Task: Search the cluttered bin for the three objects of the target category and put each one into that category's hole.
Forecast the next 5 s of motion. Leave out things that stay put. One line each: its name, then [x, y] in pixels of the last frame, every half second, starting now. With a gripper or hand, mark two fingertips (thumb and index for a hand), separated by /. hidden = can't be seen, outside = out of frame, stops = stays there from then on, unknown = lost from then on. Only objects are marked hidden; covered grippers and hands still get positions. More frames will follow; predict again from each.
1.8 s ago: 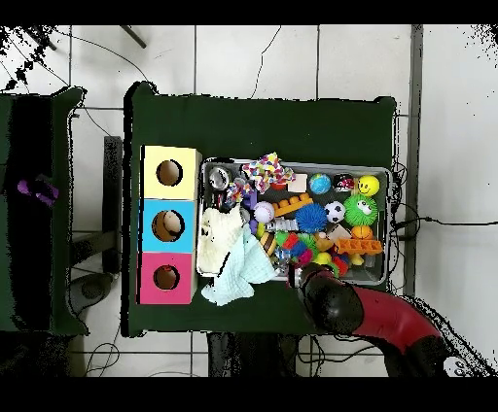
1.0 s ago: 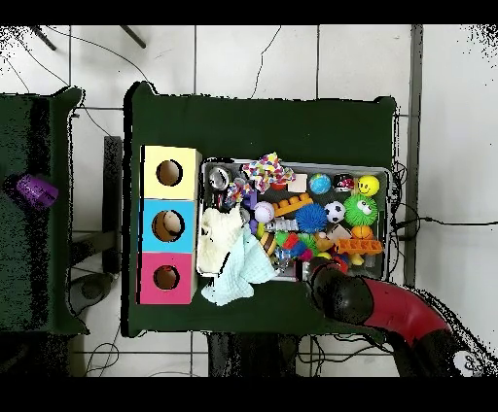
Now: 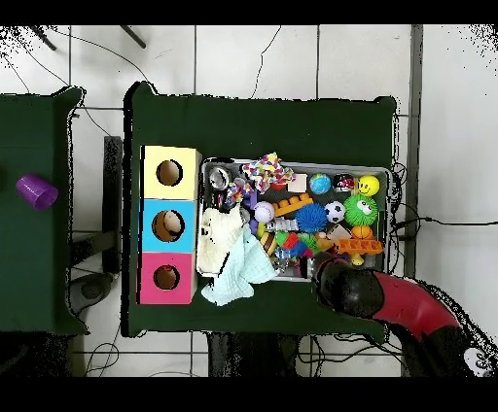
tan plush animal: [324, 243] [324, 243] [324, 243] [324, 243] [324, 243] [324, 243] [324, 243] [324, 243] [324, 243] [325, 240] [329, 232]
wooden cube: [338, 235] [338, 235] [338, 235] [338, 235] [338, 235] [338, 235] [338, 235] [338, 235] [338, 235] [341, 233] [345, 227]
gripper: [306, 257]/[320, 257] [311, 255]/[325, 255] [311, 248]/[325, 248] [304, 251]/[318, 250] [297, 253]/[311, 252] [297, 253]/[311, 252] [301, 254]/[315, 253] [299, 254]/[313, 254] [299, 253]/[312, 253] [308, 244]/[321, 243] [321, 234]/[335, 233]

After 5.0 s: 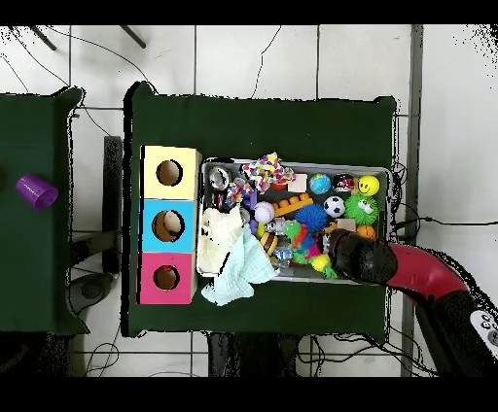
small soccer ball: [334, 207] [334, 207] [334, 203] [332, 201] [329, 199] [330, 196] [328, 199] stops
wooden cube: [345, 227] [345, 226] [345, 222] hidden hidden hidden hidden [345, 207] stops
gripper: [320, 236]/[334, 235] [329, 228]/[343, 227] [332, 221]/[346, 220] [336, 215]/[349, 214] [348, 208]/[348, 208] [350, 199]/[350, 199] [348, 196]/[353, 195] [348, 196]/[355, 195] [349, 196]/[359, 195] [348, 197]/[361, 197] [352, 206]/[366, 204]

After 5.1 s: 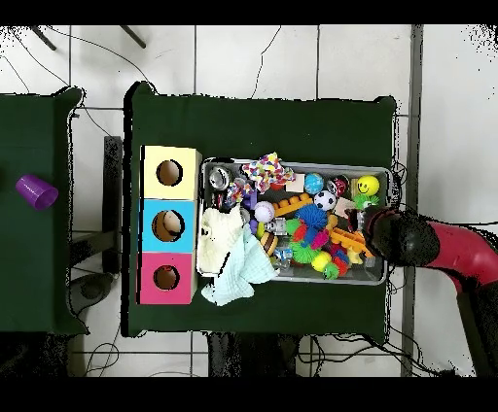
plain yellow ball: [321, 261] [321, 261] [321, 261] [321, 261] hidden hidden hidden [321, 261] [322, 260] [331, 257] [333, 256]
gripper: [354, 209]/[369, 208] [356, 222]/[372, 220] [337, 235]/[352, 231] [322, 250]/[337, 245] [319, 258]/[334, 253] [311, 255]/[326, 250] [302, 255]/[316, 251] [295, 264]/[309, 259] [293, 269]/[305, 265] [307, 266]/[320, 264] [309, 265]/[322, 263]

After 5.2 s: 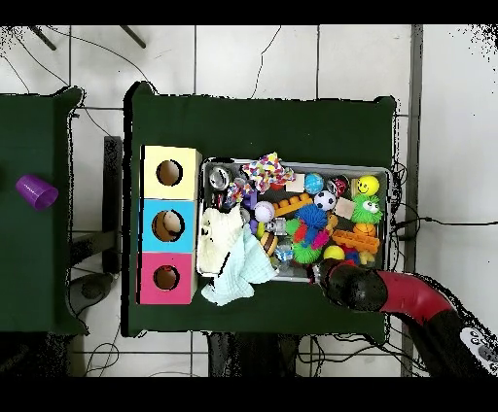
plain yellow ball: [334, 256] [335, 254] [338, 248] hidden hidden hidden hidden hidden [336, 246] stops
gripper: [309, 265]/[322, 262] [311, 262]/[324, 260] [312, 251]/[324, 248] [311, 248]/[324, 246] [312, 247]/[324, 245] [312, 247]/[325, 244] [311, 243]/[324, 240] [314, 237]/[327, 235] [316, 235]/[329, 233] [319, 233]/[331, 231] [321, 228]/[334, 226]

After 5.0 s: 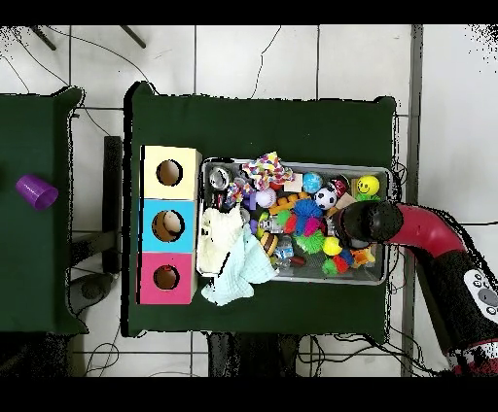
tan plush animal: hidden hidden hidden hidden hidden hidden [321, 199] [314, 199] [294, 202] [265, 214] [241, 232]
small soccer ball: [326, 198] [325, 197] [320, 198] [318, 198] [319, 198] [313, 196] [295, 200] [289, 201] stops
gripper: [322, 227]/[334, 226] [323, 223]/[336, 221] [322, 214]/[335, 212] [320, 214]/[333, 212] [327, 212]/[327, 212] [328, 205]/[328, 205] [326, 203]/[326, 203] [322, 205]/[322, 205] [301, 208]/[301, 208] [270, 220]/[270, 220] [249, 238]/[249, 238]

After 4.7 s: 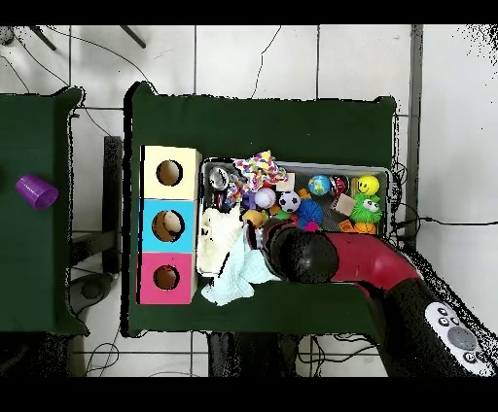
tan plush animal: [256, 219] [235, 238] [205, 261] [190, 273] [192, 278] [191, 280] [189, 281] [187, 284] [183, 288] [172, 295] [165, 300]
purple plastic cup: [37, 192] [37, 192] [37, 192] [37, 192] [16, 201] hidden hidden hidden hidden hidden hidden
human hand: outside outside outside [9, 225]/[12, 243] [34, 194]/[19, 198] outside outside outside outside outside outside
gripper: [262, 225]/[262, 225] [245, 243]/[245, 243] [215, 265]/[215, 265] [200, 277]/[200, 277] [201, 284]/[201, 284] [200, 285]/[200, 285] [197, 286]/[198, 286] [194, 293]/[195, 293] [191, 294]/[191, 294] [180, 302]/[180, 302] [173, 306]/[173, 306]

